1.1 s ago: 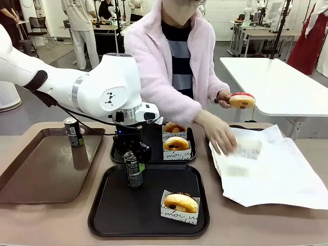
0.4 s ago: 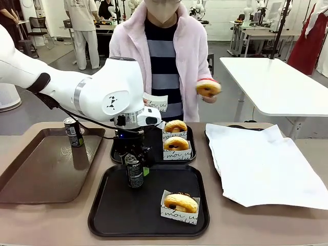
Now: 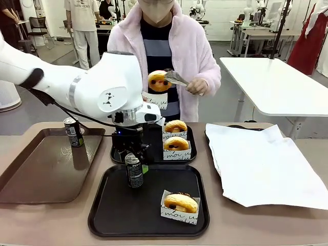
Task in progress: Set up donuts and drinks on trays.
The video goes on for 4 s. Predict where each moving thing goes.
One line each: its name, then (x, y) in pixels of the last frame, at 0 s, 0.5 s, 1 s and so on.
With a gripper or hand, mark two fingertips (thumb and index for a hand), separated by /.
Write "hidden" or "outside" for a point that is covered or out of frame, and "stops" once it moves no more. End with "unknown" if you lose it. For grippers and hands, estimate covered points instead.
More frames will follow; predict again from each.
red-glazed donut: (159, 81) (152, 93) (160, 98) (172, 139) (177, 170) (177, 172) stops
white printed paper holder: (154, 100) (152, 101) (163, 107) (175, 147) (179, 175) stops
metal tongs: (180, 82) (175, 85) (196, 90) (210, 92) (212, 93) (202, 95) (190, 96) (194, 98) (196, 99)
hand on the left: (147, 98)/(147, 105) (143, 96)/(147, 105) (151, 102)/(154, 108) (162, 137)/(164, 147) (163, 140)/(161, 153) (144, 107)/(141, 111) (124, 103)/(121, 106) (129, 103)/(126, 106) (133, 104)/(130, 107)
hand on the right: (188, 84)/(187, 89) (182, 84)/(181, 89) (197, 92)/(197, 98) (206, 94)/(207, 100) (206, 94)/(208, 101) (196, 97)/(198, 103) (185, 98)/(186, 104) (188, 99)/(190, 105) (191, 99)/(193, 106)
robot's left gripper: (145, 172)/(126, 161) (114, 148)/(92, 136) (53, 127)/(28, 125) (49, 129)/(24, 132) (50, 128)/(24, 131) (40, 124)/(20, 132) outside outside outside

